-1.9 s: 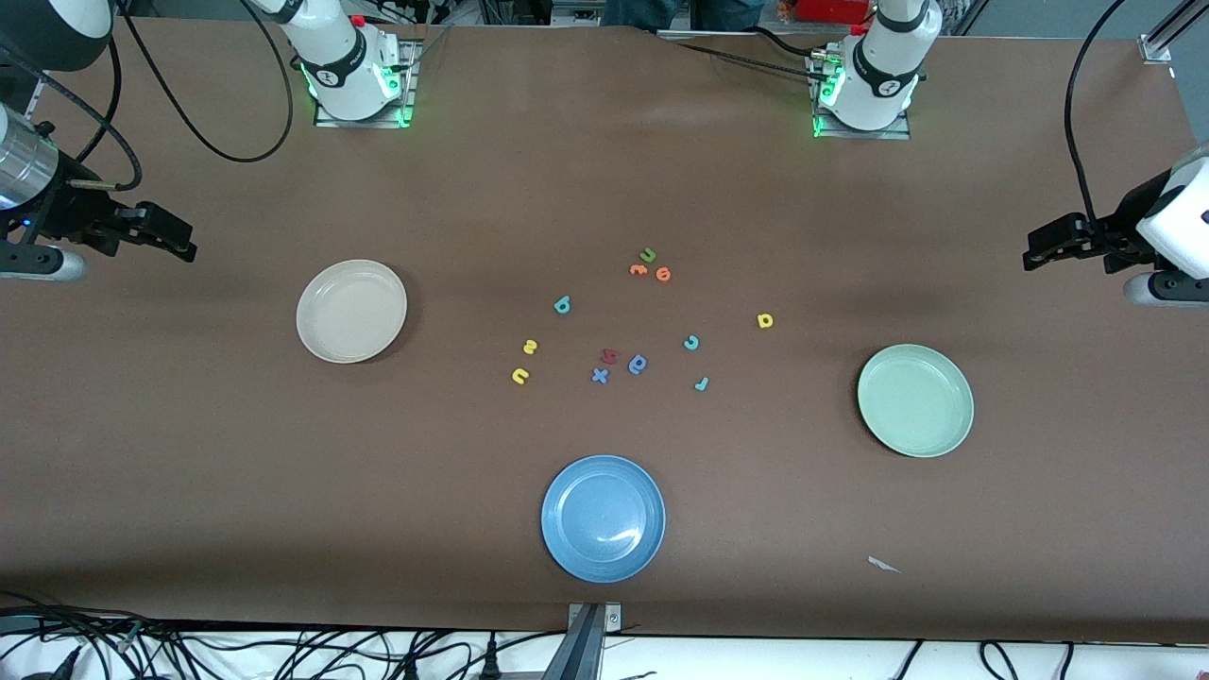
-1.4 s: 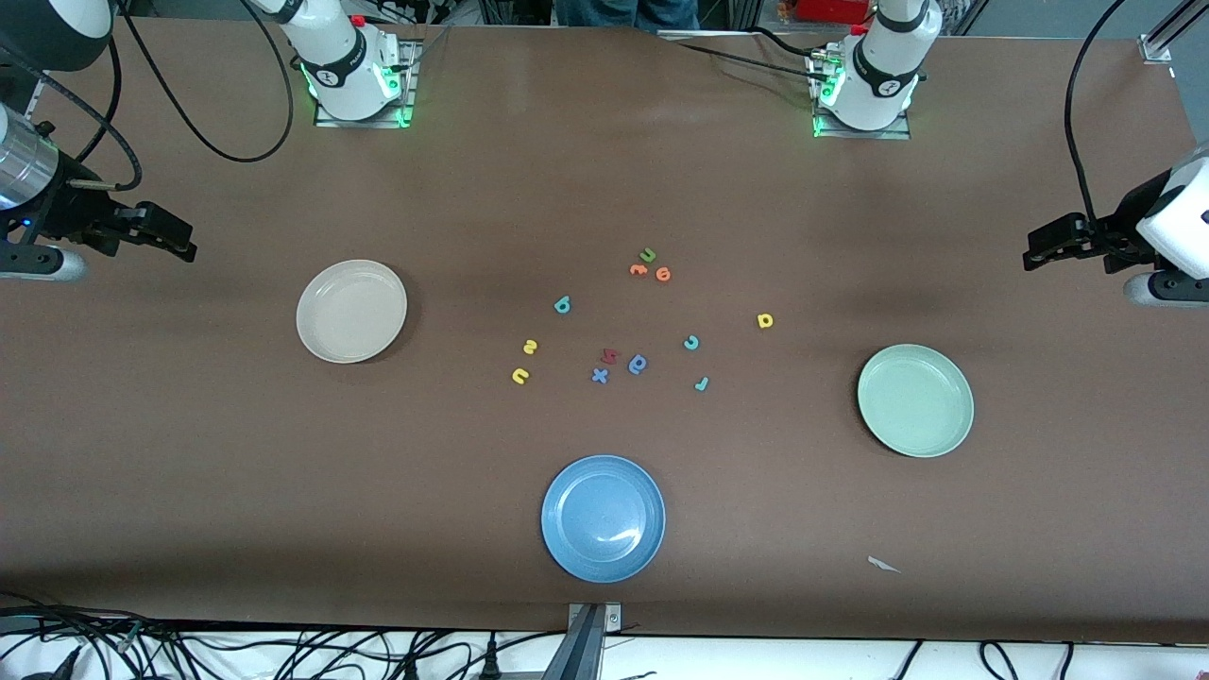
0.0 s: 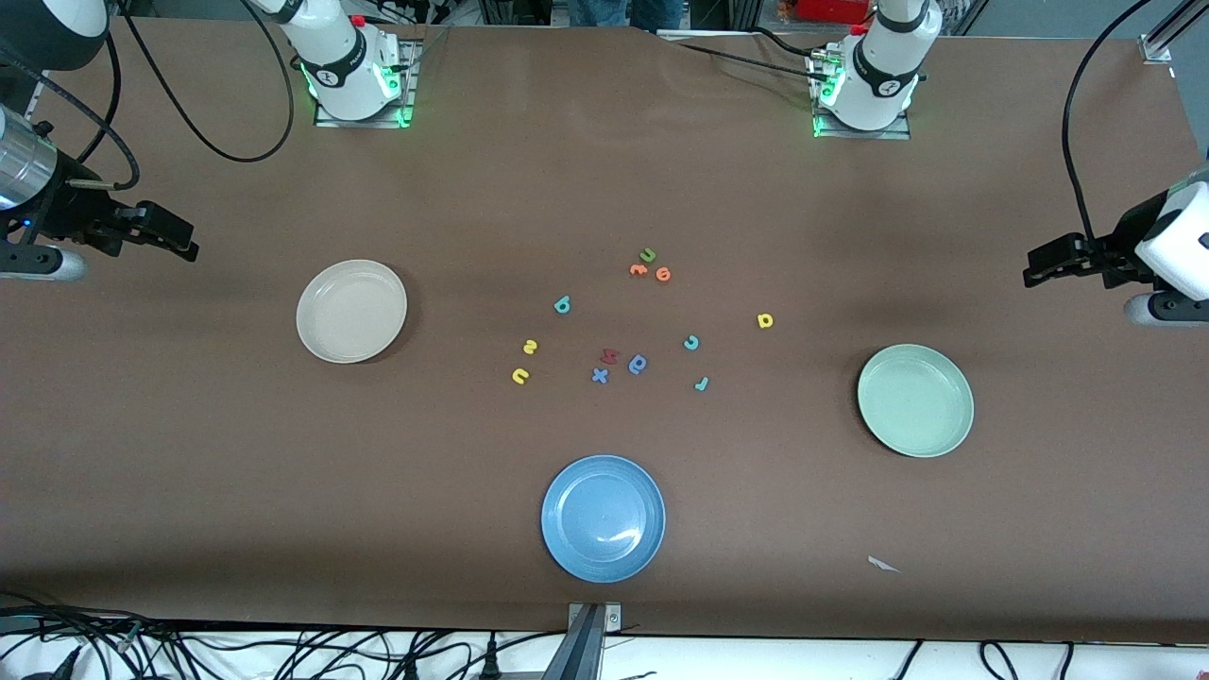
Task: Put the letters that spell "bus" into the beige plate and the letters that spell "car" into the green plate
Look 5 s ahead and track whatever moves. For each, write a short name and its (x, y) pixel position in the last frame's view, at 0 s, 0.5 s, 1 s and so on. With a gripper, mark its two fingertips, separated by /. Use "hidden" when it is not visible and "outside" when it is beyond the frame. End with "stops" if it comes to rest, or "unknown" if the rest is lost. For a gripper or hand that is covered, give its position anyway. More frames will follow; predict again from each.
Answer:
robot's left gripper: (1027, 279)/(1101, 280) (1015, 291)/(1088, 292) (921, 314)/(990, 314) (817, 331)/(877, 331) (769, 329)/(821, 329) (745, 319)/(794, 320) (745, 322)/(788, 322) (749, 321)/(781, 320) (751, 321)/(774, 320) (754, 321)/(769, 321) (768, 326)/(783, 325)
robot's right gripper: (124, 251)/(193, 256) (124, 251)/(194, 255) (152, 252)/(221, 254) (185, 267)/(247, 269) (269, 315)/(329, 316) (401, 356)/(450, 370) (479, 368)/(507, 383) (494, 371)/(521, 387) (504, 368)/(531, 383) (508, 372)/(529, 383) (496, 378)/(508, 385)

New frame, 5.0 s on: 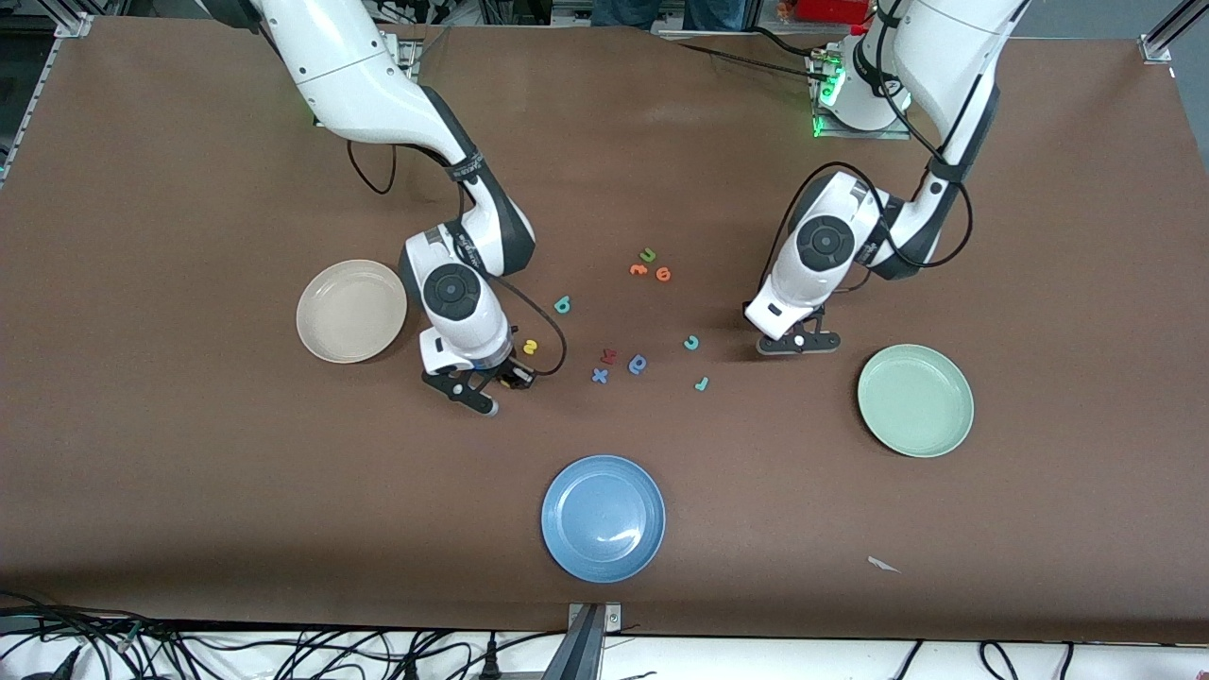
robot's left gripper: (766, 325)/(781, 324) (836, 365)/(853, 366) (904, 384)/(920, 389) (866, 400)/(912, 411) (759, 386)/(809, 387) (689, 355)/(737, 350) (672, 344)/(712, 339) (676, 342)/(702, 338) (680, 342)/(699, 340) (682, 342)/(697, 340) (715, 359)/(730, 356)
robot's right gripper: (499, 378)/(511, 384) (409, 363)/(423, 368) (337, 305)/(350, 308) (333, 297)/(364, 305) (367, 316)/(415, 334) (488, 339)/(515, 351) (513, 351)/(537, 361) (519, 346)/(537, 354) (494, 348)/(505, 353) (376, 324)/(388, 327) (360, 303)/(385, 309)

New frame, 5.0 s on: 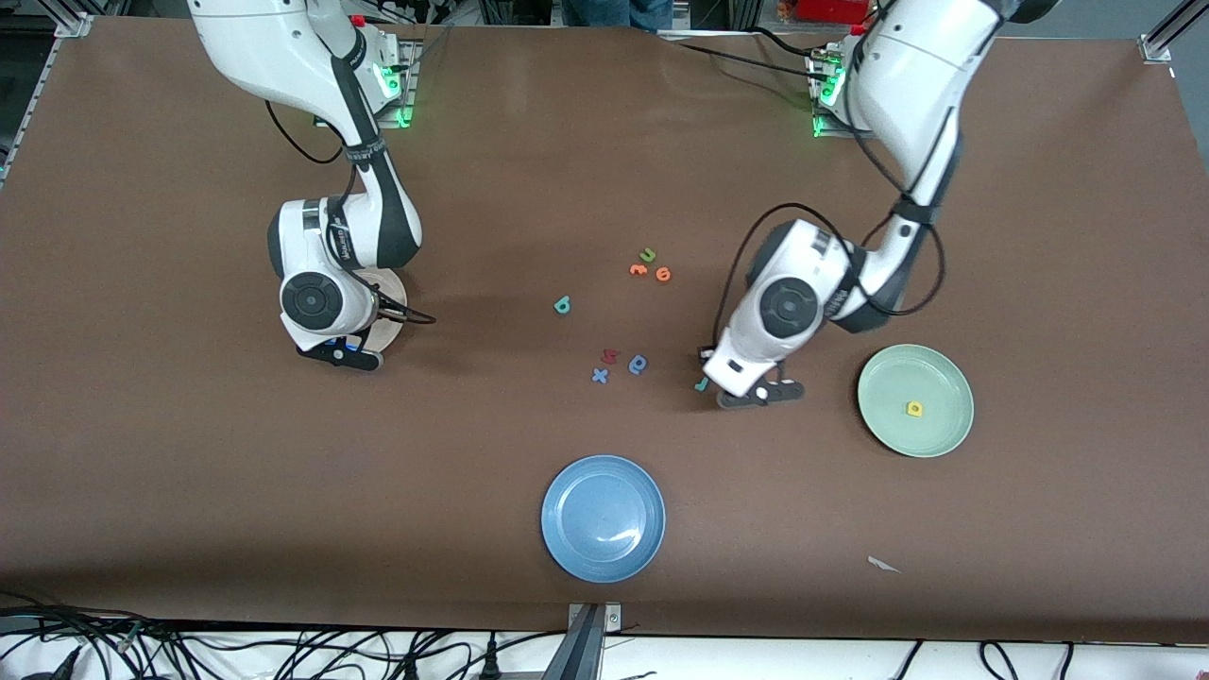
teal letter b: (561, 304) (561, 304) (561, 304) hidden hidden hidden hidden hidden hidden hidden (350, 319)
robot's left gripper: (722, 361)/(738, 360) (847, 394)/(864, 395) (900, 397)/(928, 405) (826, 400)/(878, 407) (726, 395)/(775, 388) (691, 388)/(736, 375) (684, 386)/(720, 374) (687, 388)/(713, 378) stops
robot's right gripper: (359, 304)/(387, 311) (432, 291)/(478, 313) (529, 291)/(555, 317) (551, 294)/(570, 315) (553, 303)/(562, 313) (459, 313)/(472, 322) (341, 319)/(356, 324) (332, 319)/(358, 326) (324, 321)/(380, 332) (306, 326)/(369, 334) (220, 287)/(289, 292)

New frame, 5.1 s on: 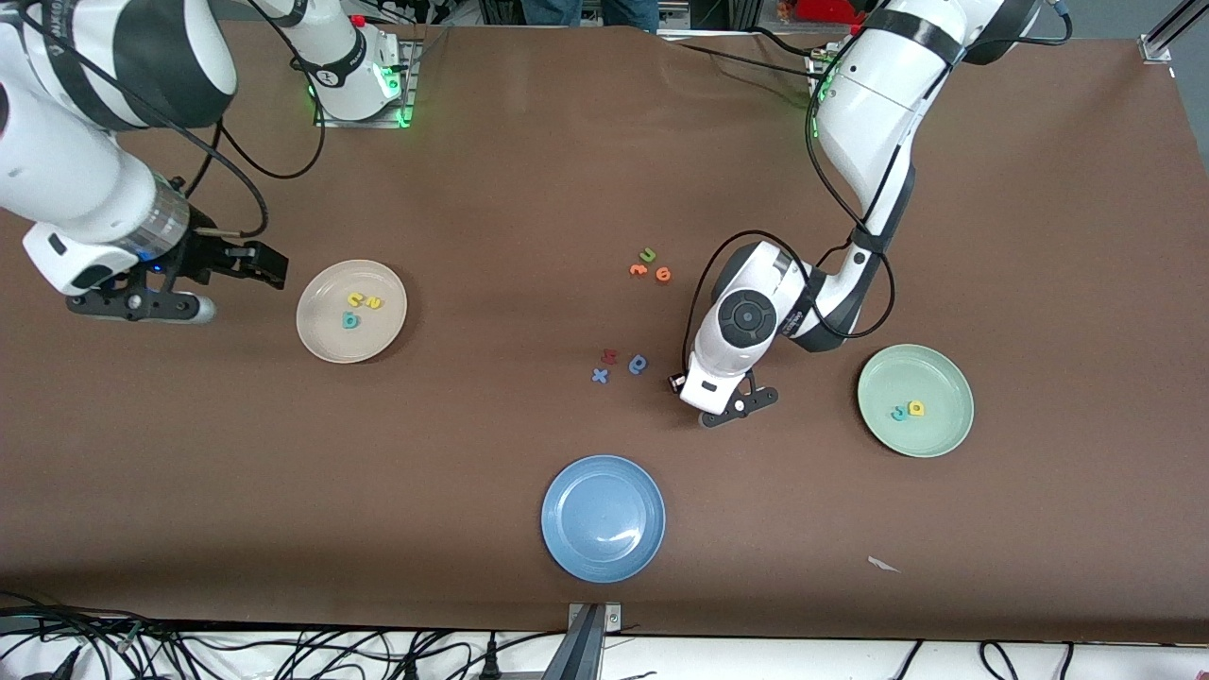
robot's left gripper: (691, 386)/(705, 381) (691, 386)/(705, 381) (728, 403)/(743, 399) (839, 422)/(855, 422) (915, 423)/(934, 426) (909, 422)/(966, 432) (934, 392)/(997, 400) (973, 333)/(1045, 340) (1018, 251)/(1099, 255) (1026, 231)/(1110, 235) (1023, 227)/(1106, 233)
robot's right gripper: (211, 279)/(280, 284) (149, 240)/(219, 247) (158, 233)/(227, 239) (160, 234)/(230, 239) (148, 234)/(218, 241) (151, 234)/(221, 241) (144, 240)/(214, 247) stops

